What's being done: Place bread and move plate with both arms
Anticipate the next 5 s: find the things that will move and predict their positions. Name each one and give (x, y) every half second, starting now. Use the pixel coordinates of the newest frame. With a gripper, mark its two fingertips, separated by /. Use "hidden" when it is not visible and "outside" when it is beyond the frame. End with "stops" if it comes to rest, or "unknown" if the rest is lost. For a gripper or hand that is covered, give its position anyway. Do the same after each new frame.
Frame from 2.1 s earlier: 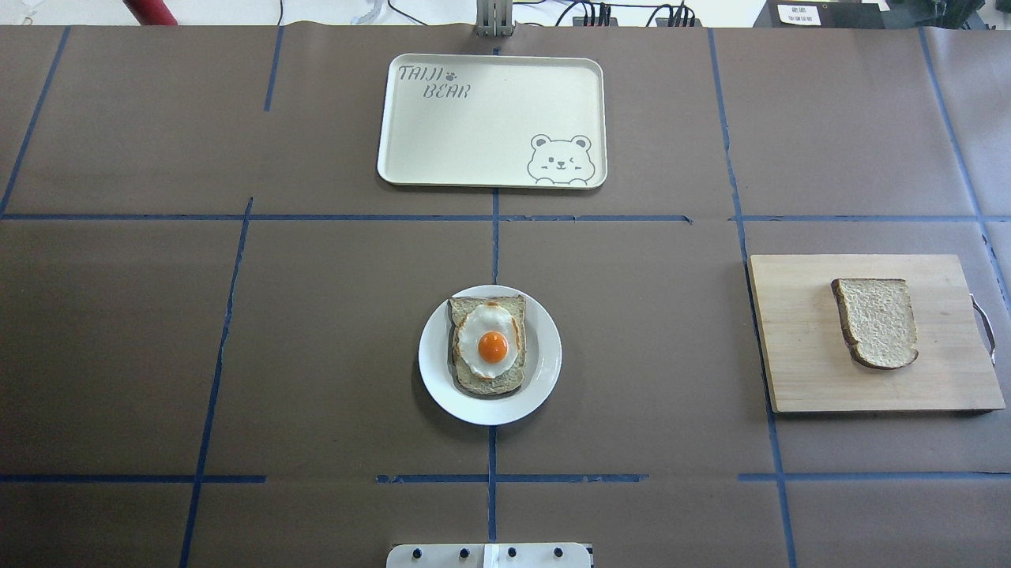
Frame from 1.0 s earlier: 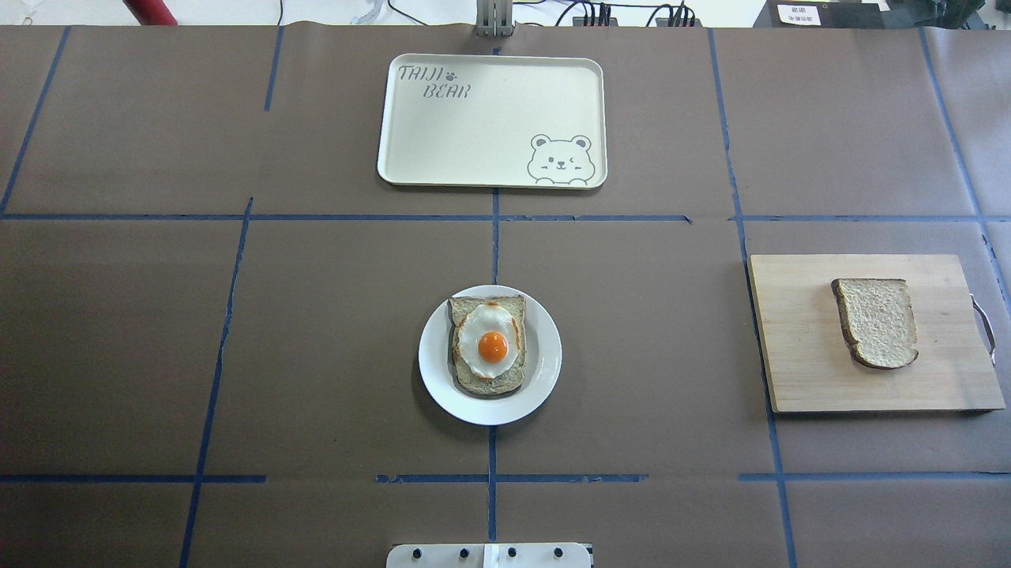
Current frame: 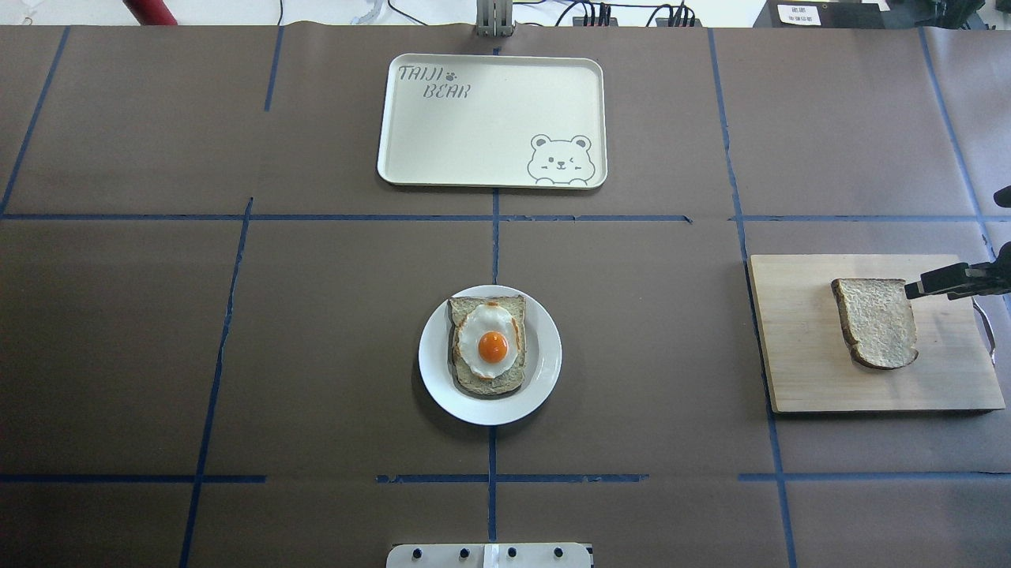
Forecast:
plain bread slice: (875, 322) (875, 322) (875, 322) (875, 322) (872, 323) (867, 325) (865, 327) (860, 326) (812, 303) (764, 279) (665, 280)
robot's right gripper: (909, 292)/(949, 292) (894, 291)/(929, 291) (888, 299)/(922, 298) (886, 303)/(915, 302) (884, 303)/(908, 302) (886, 305)/(899, 304) (882, 308)/(896, 307) (885, 308)/(888, 308) (870, 305)/(872, 305) (821, 268)/(822, 268) (689, 236)/(690, 237)

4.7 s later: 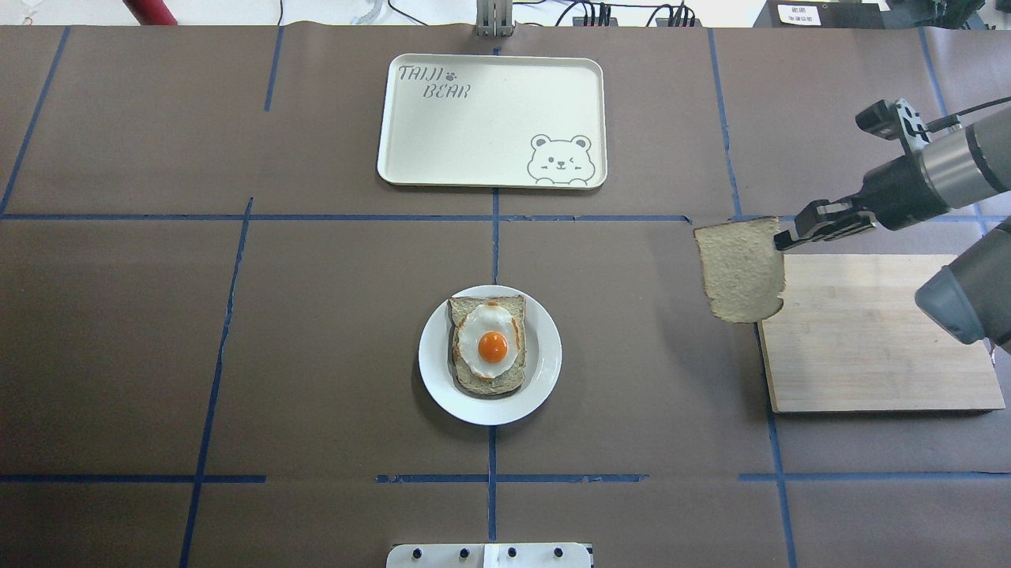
plain bread slice: (741, 268) (595, 291) (489, 317) (480, 340) (484, 349) stops
robot's left gripper: outside outside outside outside outside outside outside outside outside outside (77, 254)/(116, 240)
robot's right gripper: (772, 244)/(773, 244) (604, 253)/(605, 253) (517, 294)/(518, 295) (511, 324)/(513, 324) (522, 332)/(523, 332) (520, 317)/(545, 320) (593, 243)/(646, 250) (773, 195)/(826, 187) (1009, 231)/outside outside outside

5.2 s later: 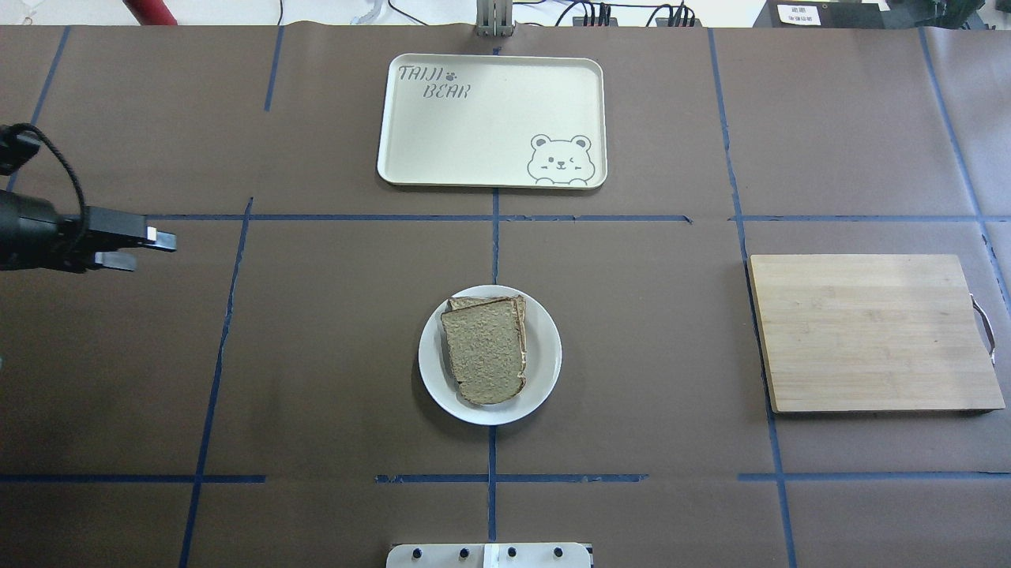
plain bread slice: (485, 350) (485, 350) (485, 350) (485, 350) (485, 350) (488, 350) (488, 350) (495, 347) (500, 299) (501, 201) (502, 103)
white round plate: (490, 355) (490, 355) (490, 355) (490, 355) (491, 355) (493, 353) (493, 353) (497, 352) (500, 306) (503, 208) (505, 111)
robot's left gripper: (137, 264)/(175, 245) (304, 311)/(338, 284) (396, 365)/(429, 341) (420, 370)/(449, 350) (424, 370)/(449, 352) (435, 368)/(449, 359) (439, 370)/(450, 363) (449, 367)/(451, 366) (451, 348)/(452, 346) (463, 247)/(463, 245) (472, 142)/(472, 140)

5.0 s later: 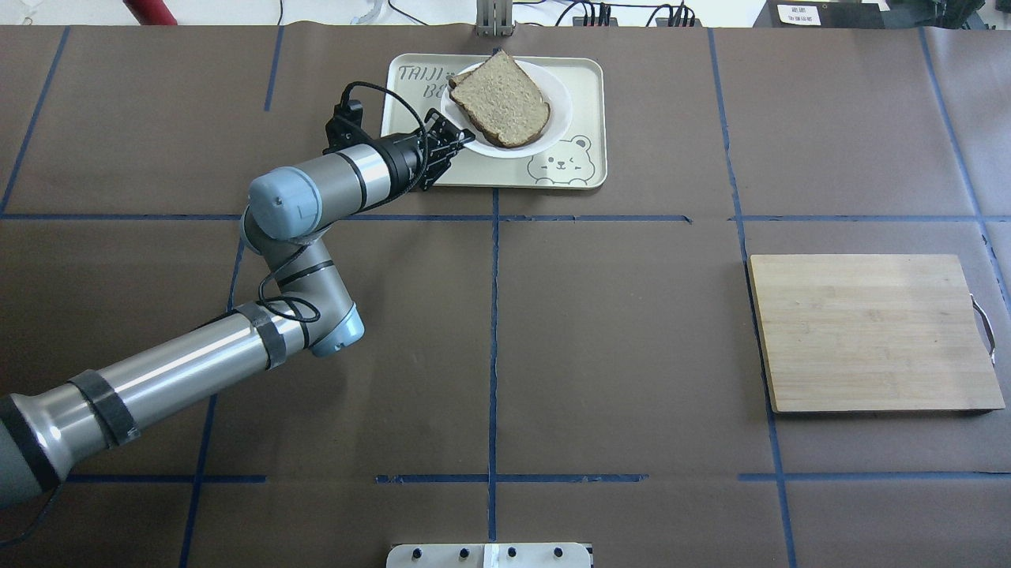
plain bread slice: (502, 99) (488, 91) (486, 98) (482, 105) stops
white round plate: (505, 107) (491, 99) (486, 104) stops
robot's left gripper: (471, 140)/(472, 138) (460, 125)/(460, 123) (455, 138)/(465, 112) (414, 149)/(434, 103) (290, 117)/(321, 74) (111, 101)/(148, 76) outside/(11, 99) outside outside outside outside

